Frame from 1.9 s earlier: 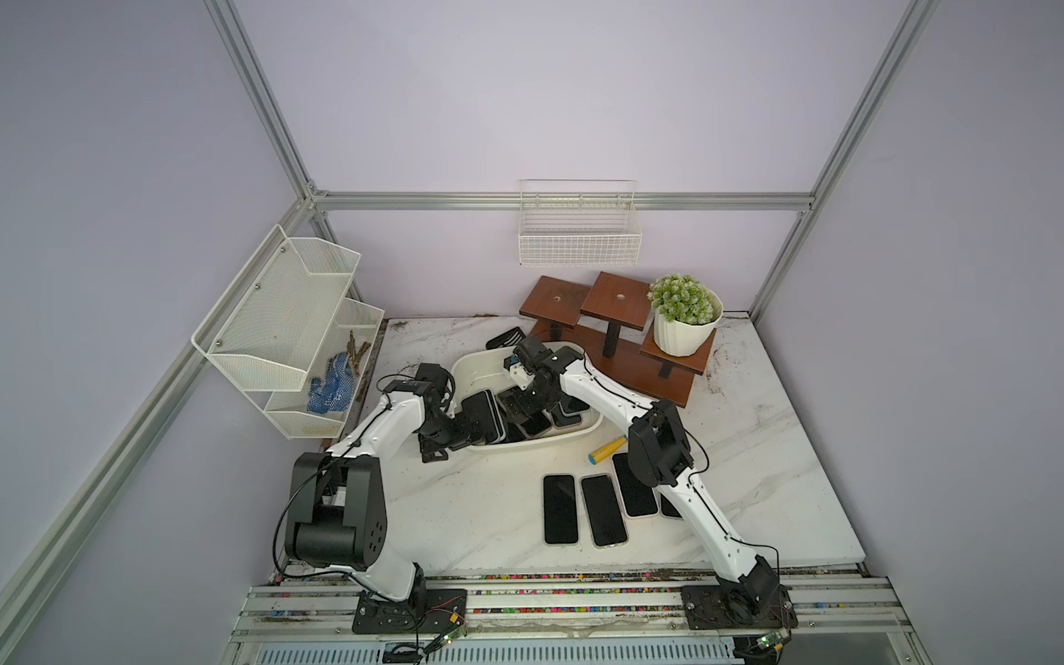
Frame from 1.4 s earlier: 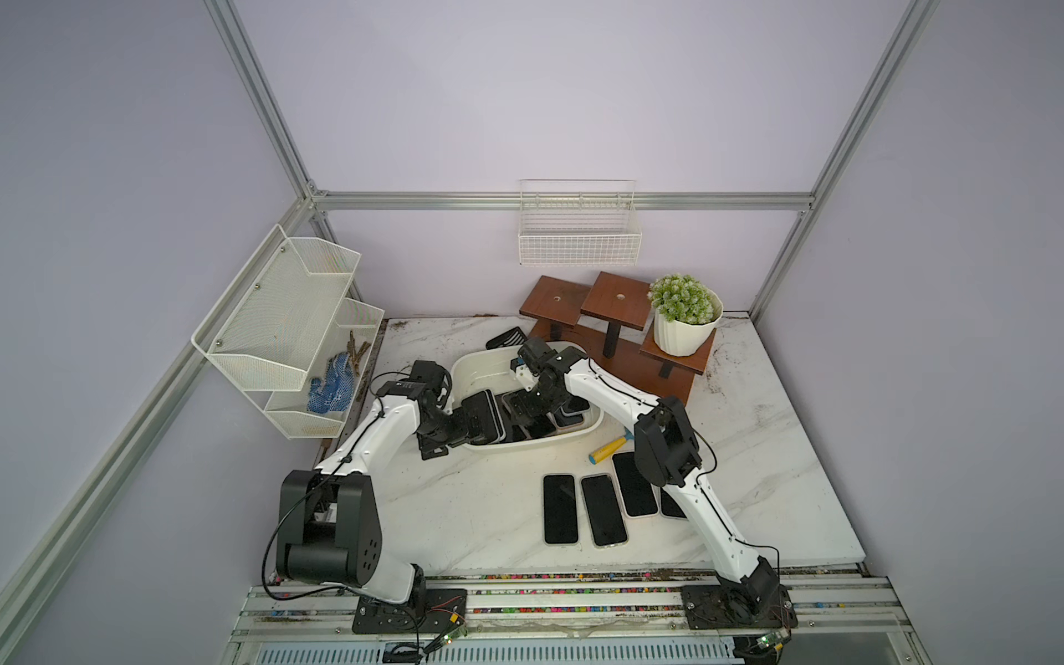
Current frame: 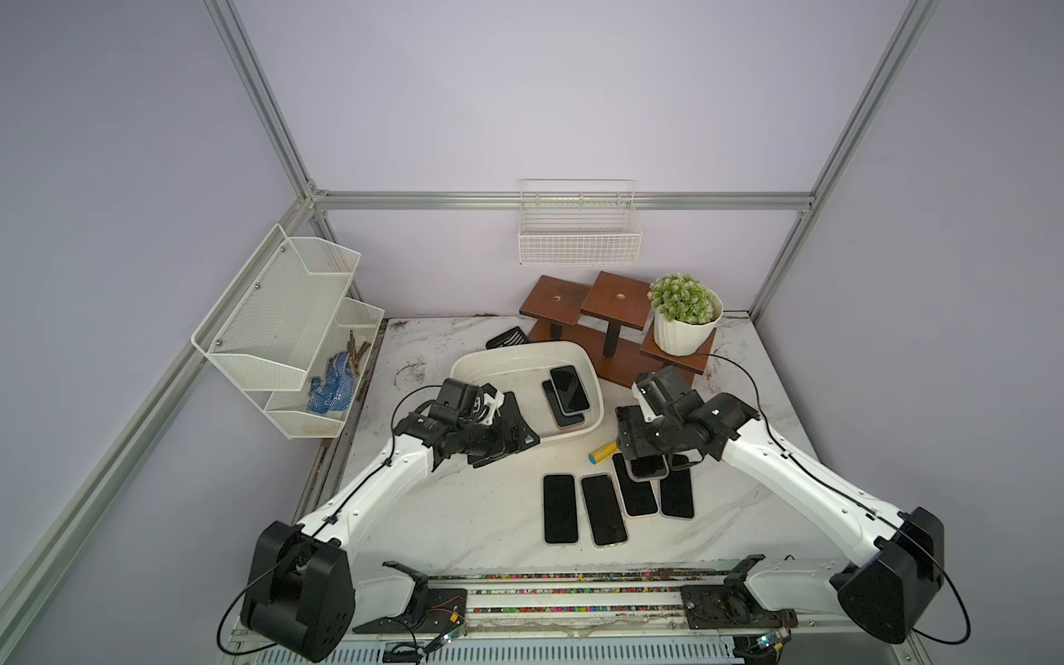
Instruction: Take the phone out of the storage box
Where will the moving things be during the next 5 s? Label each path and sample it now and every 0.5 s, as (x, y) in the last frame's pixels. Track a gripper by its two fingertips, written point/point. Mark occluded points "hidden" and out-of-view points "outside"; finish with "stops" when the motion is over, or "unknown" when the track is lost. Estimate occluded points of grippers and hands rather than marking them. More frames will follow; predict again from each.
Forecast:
black phone with silver edge: (643, 449) (701, 468) (711, 449) stops
robot's left gripper: (507, 453)/(538, 440) (523, 446)/(554, 436) (520, 448)/(553, 439) (515, 445)/(549, 437) (506, 444)/(541, 435) (486, 435)/(522, 423) (479, 439)/(515, 425) (470, 443)/(506, 427) (457, 458)/(495, 441) stops
robot's right gripper: (619, 442)/(656, 438) (684, 466)/(724, 472) (693, 446)/(731, 448) (698, 454)/(734, 449) (695, 453)/(737, 448) (666, 396)/(707, 405) (584, 405)/(621, 405) (534, 403)/(569, 397) (534, 414)/(567, 407) (521, 413)/(551, 409) (509, 413)/(545, 408)

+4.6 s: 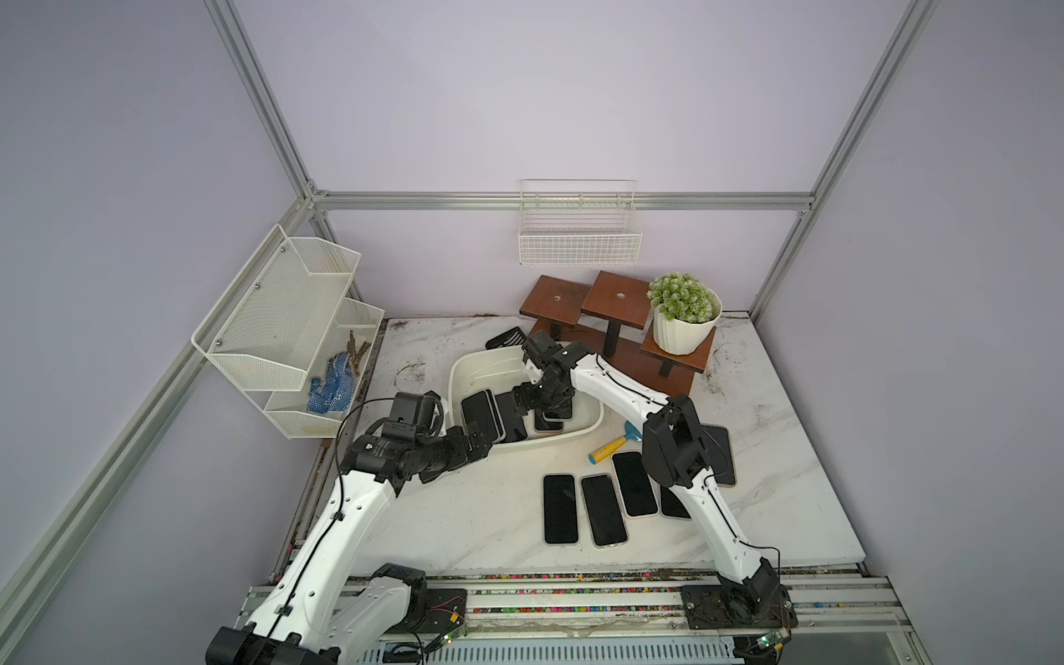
black phone with white edge: (557, 396) (550, 399) (550, 399) (550, 399) (552, 399) (554, 398) (552, 392) (553, 382) (599, 422) (667, 453) (715, 441)
robot's left gripper: (452, 461)/(491, 443) (453, 463)/(492, 445) (453, 465)/(491, 447) (452, 466)/(491, 448) (452, 466)/(491, 449) (452, 467)/(491, 449) (452, 467)/(491, 450) (453, 466)/(492, 448) (472, 459)/(505, 439) (497, 458)/(531, 442) (498, 456)/(532, 442)
robot's right gripper: (512, 416)/(541, 412) (517, 402)/(554, 398) (537, 390)/(574, 391) (537, 400)/(573, 402) (537, 402)/(571, 404) (540, 402)/(567, 403) (537, 397)/(565, 397) (528, 373)/(557, 375) (578, 427)/(610, 426) (663, 460)/(699, 469) (709, 427)/(745, 438)

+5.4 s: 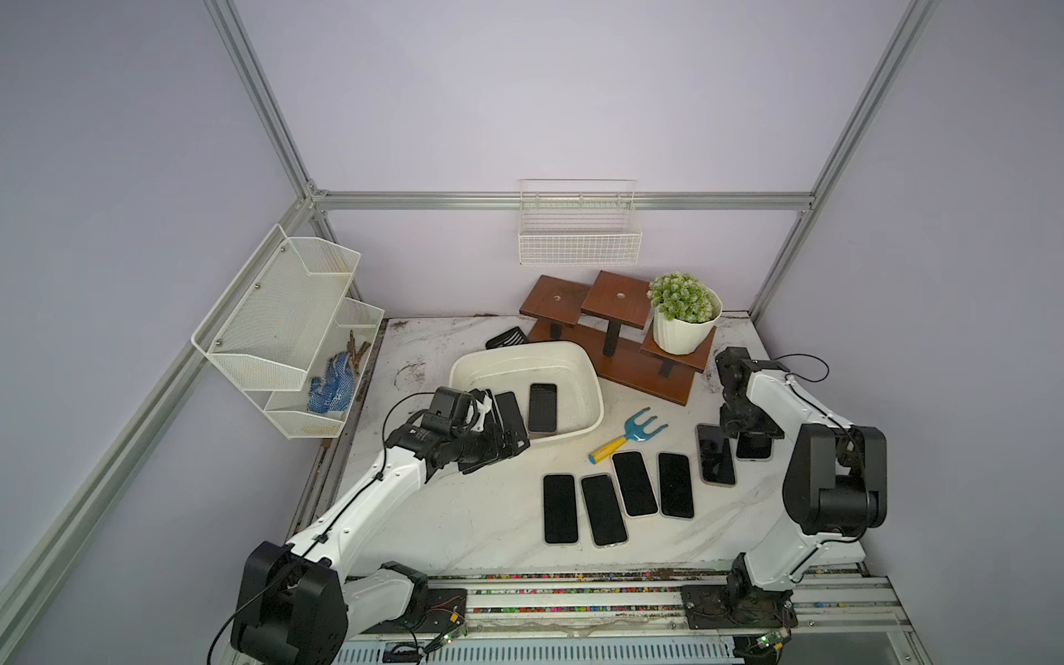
black phone with silver edge: (716, 456) (716, 456) (716, 456) (696, 451) (678, 449) (671, 448) (670, 447) (670, 447) hidden hidden hidden
black phone with white edge: (753, 432) (756, 443) (755, 451) (734, 447) (720, 444) stops
black phone: (675, 485) (675, 485) (675, 485) (668, 485) (659, 485) stops
robot's left gripper: (494, 457)/(528, 444) (486, 464)/(519, 449) (481, 464)/(514, 448) (477, 465)/(510, 449) (474, 471)/(508, 455) (472, 472)/(506, 456) (473, 454)/(508, 438) (473, 444)/(508, 427) (459, 448)/(497, 432) (451, 465)/(490, 449) (449, 470)/(489, 455)
robot's right gripper: (740, 436)/(777, 438) (743, 459)/(778, 458) (738, 459)/(773, 456) (707, 453)/(740, 449) (693, 450)/(733, 447) (687, 446)/(729, 446) (679, 433)/(722, 436) (593, 431)/(630, 431) (519, 407)/(557, 407) stops

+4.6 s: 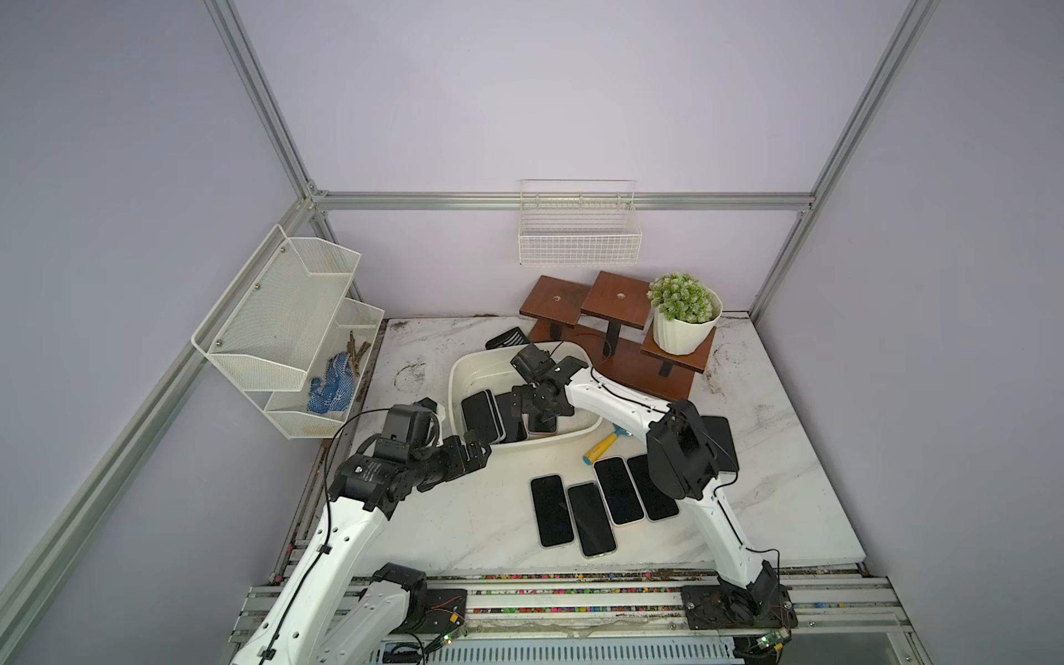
black phone with pink edge: (542, 407) (542, 407) (542, 407) (542, 407) (547, 411) (549, 412) (549, 399) (565, 388) (645, 423) (696, 457) (678, 475)
robot's left gripper: (450, 466)/(490, 449) (449, 471)/(489, 456) (449, 472)/(490, 459) (449, 472)/(490, 459) (451, 464)/(492, 452) (453, 463)/(493, 451) (454, 459)/(495, 446) (462, 448)/(500, 435) (504, 439)/(539, 431) (529, 431)/(563, 426) (521, 435)/(558, 432)
robot's right gripper: (518, 407)/(556, 408) (524, 406)/(560, 407) (527, 396)/(563, 399) (525, 396)/(560, 398) (531, 408)/(565, 404) (533, 413)/(561, 408) (535, 408)/(563, 400) (535, 370)/(566, 363) (629, 417)/(663, 412) (690, 454)/(727, 461) (679, 455)/(714, 467)

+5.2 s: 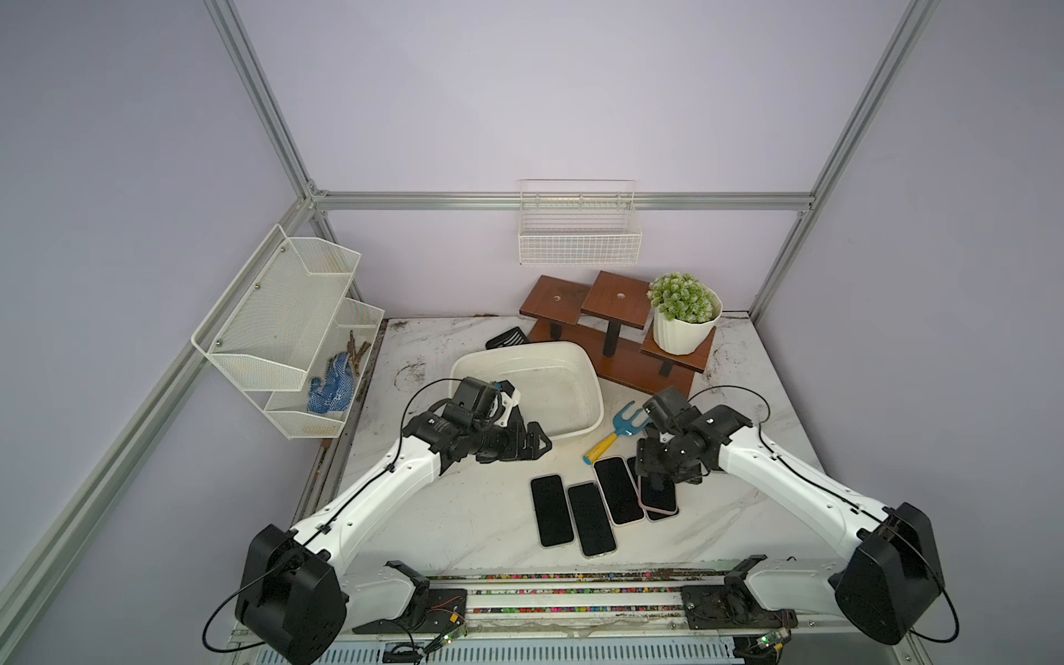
black phone with silver edge: hidden (670, 447) (670, 447) (670, 447) (670, 447) (670, 447) (682, 445) (695, 442) (695, 442) (695, 442) hidden
black phone with pink edge: (657, 479) (587, 474) (569, 469) (553, 474) (519, 493) (504, 523) (531, 506) (544, 501) stops
black phone: (552, 510) (552, 510) (552, 510) (552, 510) (552, 510) (552, 510) (565, 506) (580, 500) stops
black phone: (592, 519) (592, 519) (592, 519) (592, 519) (592, 519) (592, 519) (604, 516) (619, 512) stops
black phone: (619, 490) (619, 490) (619, 490) (619, 490) (619, 490) (619, 490) (632, 488) (647, 485) stops
black phone: (653, 485) (653, 485) (653, 485) (653, 485) (653, 485) (653, 485) (666, 483) (680, 480) stops
robot's left gripper: (514, 450)/(551, 446) (535, 478)/(564, 478) (551, 478)/(567, 477) (556, 479)/(560, 479) (505, 513)/(510, 512) (503, 538)/(507, 536) (535, 521)/(539, 519) (531, 519)/(560, 509) (486, 518)/(524, 504) (445, 445)/(485, 426) (445, 437)/(470, 424)
robot's right gripper: (639, 466)/(674, 473) (567, 458)/(600, 466) (550, 452)/(583, 462) (543, 452)/(578, 462) (570, 406)/(610, 418) (569, 405)/(609, 414) (589, 394)/(628, 404) (597, 398)/(637, 408) (591, 397)/(630, 406) (546, 403)/(582, 407) (502, 410)/(520, 415)

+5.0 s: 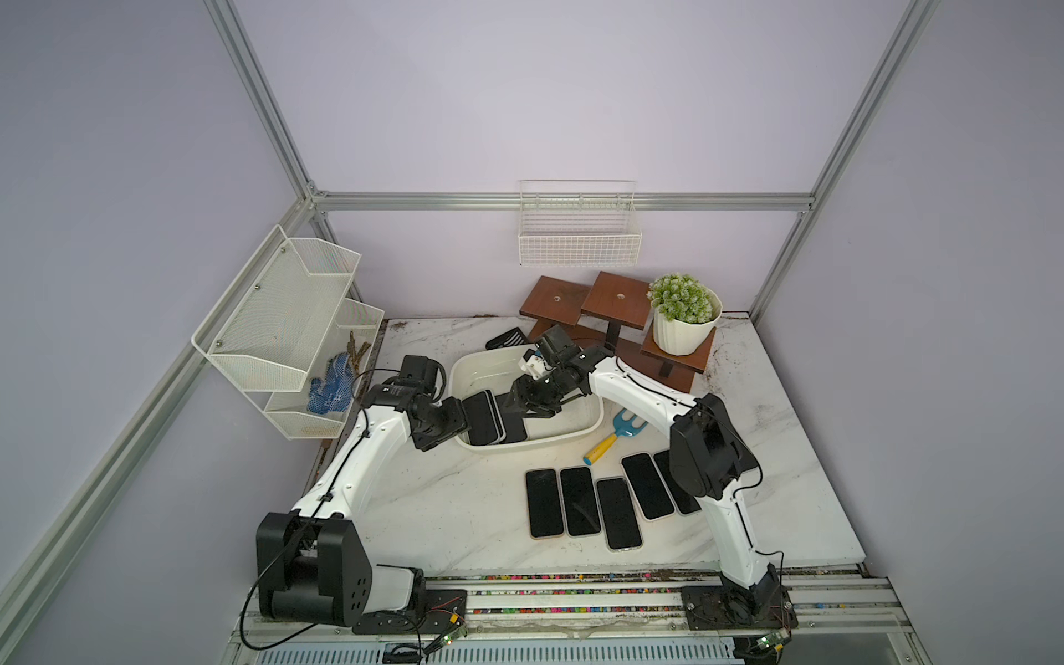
white storage box: (525, 396) (526, 396) (527, 396) (529, 397) (532, 398) (538, 401) stops
black phone with white edge: (482, 417) (482, 417) (482, 416) (482, 414) (486, 411) (505, 406) (524, 401) stops
robot's left gripper: (445, 437)/(470, 424) (455, 439)/(474, 431) (458, 437)/(471, 432) (463, 433)/(467, 431) stops
robot's right gripper: (502, 410)/(520, 415) (484, 422)/(499, 428) (492, 429)/(510, 435) (481, 429)/(497, 436) (484, 427)/(492, 432) (522, 406)/(529, 411) (549, 397)/(566, 404) (528, 385)/(560, 378) (524, 408)/(555, 394) (518, 412)/(548, 398) (519, 411)/(545, 398)

